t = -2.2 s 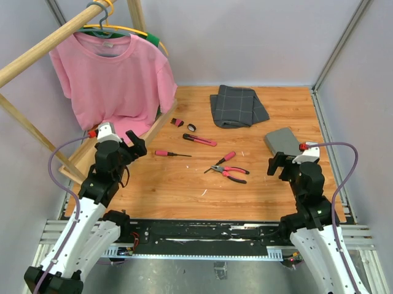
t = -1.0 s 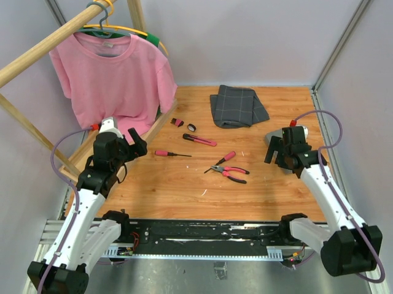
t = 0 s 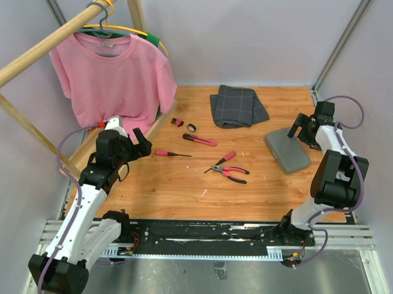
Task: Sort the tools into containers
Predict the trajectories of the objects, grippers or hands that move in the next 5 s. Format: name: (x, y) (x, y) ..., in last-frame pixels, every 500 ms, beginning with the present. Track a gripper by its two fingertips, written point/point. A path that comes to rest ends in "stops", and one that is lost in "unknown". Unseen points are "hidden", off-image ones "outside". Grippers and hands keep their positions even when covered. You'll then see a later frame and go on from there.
grey plastic tool case: (287, 150) (287, 150) (281, 155) (267, 157) (266, 157) (266, 157) (264, 158) (249, 165) (229, 167) (212, 167) (211, 167)
pink-handled pliers: (232, 173) (232, 173) (232, 173) (232, 173) (231, 173) (231, 173) (230, 173) (222, 173) (204, 172) (188, 172) (184, 173)
pink-handled screwdriver: (224, 159) (224, 159) (224, 159) (224, 159) (224, 159) (224, 159) (224, 159) (222, 158) (208, 158) (195, 158) (191, 159)
pink and black utility knife: (200, 140) (200, 140) (200, 140) (200, 140) (200, 140) (200, 140) (200, 140) (200, 139) (199, 137) (197, 135) (193, 133)
small black tape roll: (192, 127) (192, 127) (192, 127) (192, 127) (192, 127) (192, 127) (192, 127) (192, 127) (192, 127) (190, 125) (185, 117)
robot's right gripper: (291, 137)/(310, 146) (287, 136)/(304, 146) (278, 143)/(294, 153) (264, 151)/(282, 160) (270, 148)/(288, 157) (267, 146)/(285, 155) (260, 151)/(278, 158) (243, 159)/(263, 163) (228, 162)/(247, 169) (204, 162)/(223, 166) (214, 164)/(231, 167)

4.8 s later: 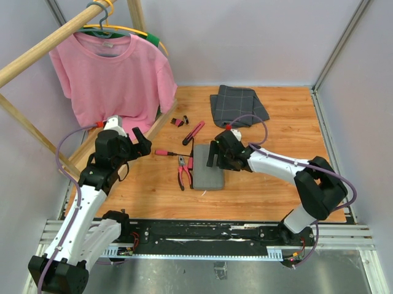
grey plastic tool case: (208, 167) (217, 165) (221, 166) (223, 167) (223, 167) (223, 167) (223, 167) (223, 166) (221, 165) stops
small black tape roll: (186, 119) (182, 112) (181, 108) stops
robot's left gripper: (130, 147)/(150, 142) (130, 148)/(150, 142) (131, 147)/(151, 141) (139, 148)/(157, 142) (146, 147)/(162, 142) (156, 151)/(172, 147) (168, 154)/(183, 151) (165, 150)/(181, 147) (165, 151)/(181, 149) (171, 153)/(186, 151) (180, 158)/(193, 155)
robot's right gripper: (209, 164)/(227, 167) (221, 162)/(237, 165) (229, 164)/(248, 164) (232, 165)/(252, 164) (237, 164)/(258, 167) (231, 166)/(251, 168) (225, 168)/(242, 172) (224, 167)/(238, 170) (223, 164)/(234, 168) (227, 163)/(235, 167) (230, 162)/(237, 166)

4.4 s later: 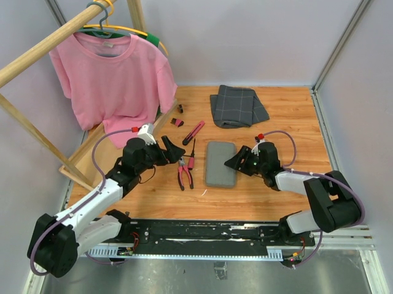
grey plastic tool case: (220, 164) (222, 163) (224, 161) (225, 160) (225, 160) (226, 161) (226, 164) (219, 170) (210, 177) (208, 176) (207, 173)
robot's left gripper: (170, 153)/(185, 151) (179, 157)/(192, 154) (193, 161)/(206, 156) (205, 163)/(218, 159) (213, 169)/(223, 164) (216, 169)/(222, 166) (214, 168)/(222, 168) (207, 172)/(216, 176) (195, 178)/(204, 184) (192, 172)/(201, 180) (191, 171)/(195, 185)
robot's right gripper: (227, 164)/(235, 167) (230, 162)/(237, 166) (231, 161)/(237, 165) (232, 161)/(237, 165) (232, 161)/(238, 165) (234, 161)/(239, 165) (241, 160)/(254, 166) (256, 153)/(273, 158) (246, 160)/(261, 151) (234, 165)/(245, 147) (222, 188)/(222, 161)

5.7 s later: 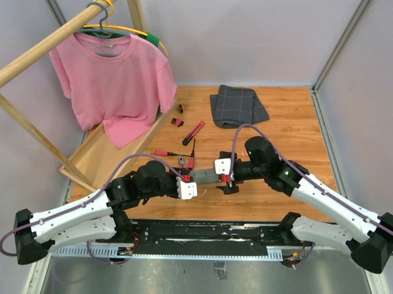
grey plastic tool case: (203, 176) (202, 176) (201, 177) (201, 179) (201, 181) (201, 181) (201, 176) (196, 169) (196, 165) stops
robot's left gripper: (190, 172)/(191, 186) (190, 171)/(191, 185) (186, 161)/(192, 184) (187, 168)/(191, 193) (191, 174)/(193, 190) (191, 174)/(193, 189) (188, 172)/(190, 186) (186, 168)/(188, 181) (185, 164)/(188, 176) (185, 166)/(188, 176) (186, 167)/(189, 178)
robot's right gripper: (216, 187)/(213, 165) (214, 182)/(213, 170) (217, 182)/(215, 169) (221, 185)/(220, 171) (217, 187)/(216, 173) (218, 187)/(217, 172) (222, 183)/(226, 160) (226, 184)/(236, 164) (226, 187)/(235, 163) (212, 188)/(213, 161) (205, 184)/(202, 163)

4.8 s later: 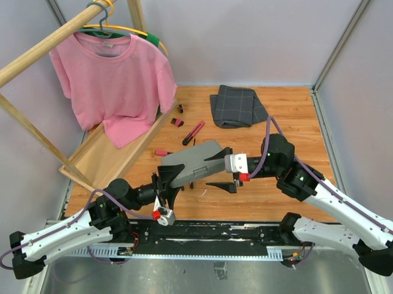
grey plastic tool case: (193, 163) (195, 166) (195, 166) (196, 166) (196, 167) (197, 170) (197, 173) (197, 175) (195, 163) (197, 160) (199, 165)
robot's left gripper: (185, 167)/(188, 178) (188, 169)/(190, 180) (188, 169)/(190, 179) (188, 169)/(190, 179) (188, 168)/(190, 179) (188, 171)/(189, 181) (188, 173)/(189, 184) (189, 175)/(189, 185) (184, 163)/(186, 173) (184, 161)/(187, 172) (187, 167)/(189, 178)
robot's right gripper: (206, 184)/(204, 162) (203, 187)/(200, 167) (204, 187)/(200, 170) (205, 189)/(202, 172) (205, 190)/(202, 173) (204, 191)/(201, 177) (201, 186)/(200, 181) (198, 187)/(198, 186) (208, 212)/(208, 211) (213, 206)/(210, 190) (202, 187)/(200, 169)

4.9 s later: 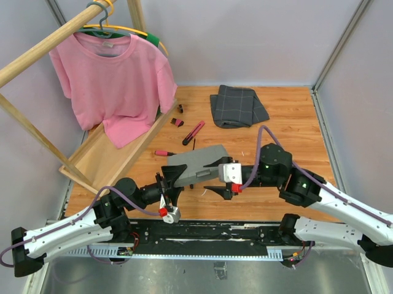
grey plastic tool case: (199, 165) (200, 166) (200, 167) (199, 169) (206, 169) (215, 168) (224, 167) (220, 173) (218, 182) (217, 185) (217, 186)
robot's left gripper: (187, 167)/(189, 178) (187, 167)/(189, 178) (187, 168)/(189, 178) (187, 169)/(189, 180) (187, 169)/(190, 181) (186, 163)/(192, 184) (184, 156)/(192, 180) (181, 154)/(194, 178) (167, 149)/(187, 163) (179, 165)/(198, 174) (177, 169)/(196, 172)
robot's right gripper: (204, 187)/(203, 168) (202, 186)/(201, 172) (203, 186)/(202, 176) (202, 180)/(202, 179) (203, 178)/(203, 177) (210, 171)/(210, 170) (223, 160)/(224, 159) (221, 164)/(221, 162) (220, 184)/(224, 177) (225, 183)/(233, 176) (224, 187)/(235, 178)

